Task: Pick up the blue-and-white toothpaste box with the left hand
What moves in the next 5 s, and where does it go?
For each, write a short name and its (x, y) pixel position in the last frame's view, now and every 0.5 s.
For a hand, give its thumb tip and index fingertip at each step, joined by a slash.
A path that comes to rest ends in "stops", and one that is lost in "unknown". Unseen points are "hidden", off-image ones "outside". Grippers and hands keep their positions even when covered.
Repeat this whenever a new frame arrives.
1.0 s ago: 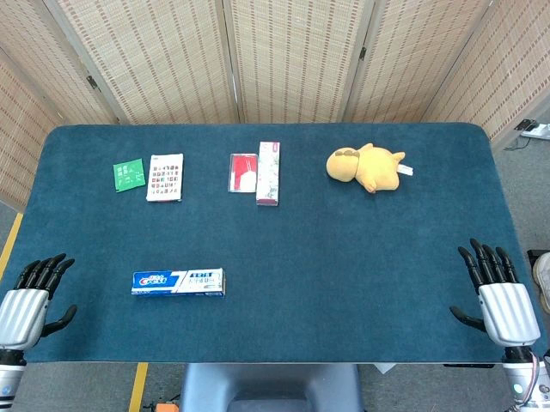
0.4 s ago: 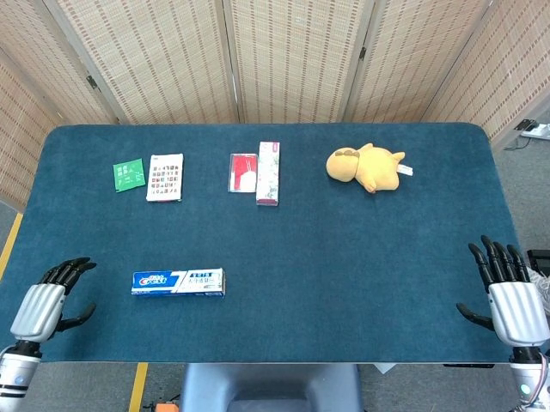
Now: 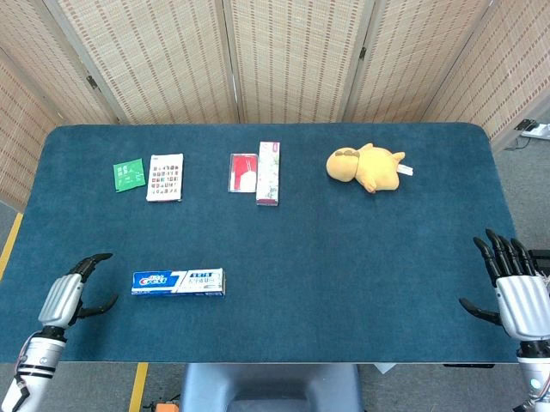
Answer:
blue-and-white toothpaste box: (178, 282) (178, 282) (178, 282) (179, 282) (180, 281) (174, 280) (187, 270) (169, 262) (145, 244) (111, 218) (137, 236)
left robot hand: (117, 295)/(112, 255) (142, 299)/(139, 259) (149, 299)/(147, 261) (154, 299)/(154, 263) (155, 300)/(155, 270) (147, 292)/(151, 265) (161, 279)/(166, 251) (138, 270)/(150, 240) (115, 251)/(132, 222) (98, 232)/(111, 203) (107, 249)/(124, 214)
right robot hand: (460, 300)/(474, 238) (463, 301)/(478, 240) (461, 305)/(475, 243) (461, 305)/(476, 244) (461, 306)/(475, 245) (460, 306)/(474, 245) (467, 310)/(484, 249) (465, 310)/(481, 250) stops

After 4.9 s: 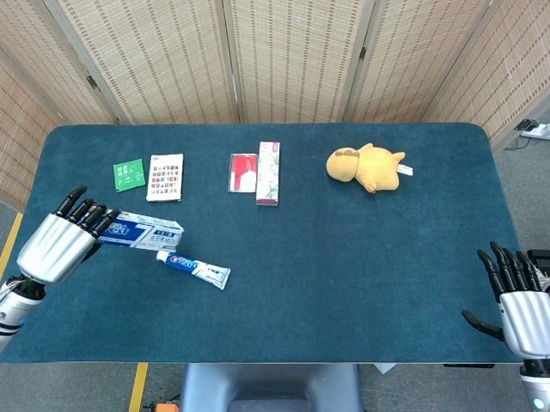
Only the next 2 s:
blue-and-white toothpaste box: (136, 232) (144, 251) (137, 256) (127, 256) (125, 255)
blue-and-white toothpaste tube: (194, 268) (195, 262) (197, 255) (203, 246) (205, 245)
left robot hand: (101, 245)/(119, 210) (134, 265)/(140, 227) (124, 273)/(122, 221) (98, 282)/(94, 225) (88, 286)/(90, 231)

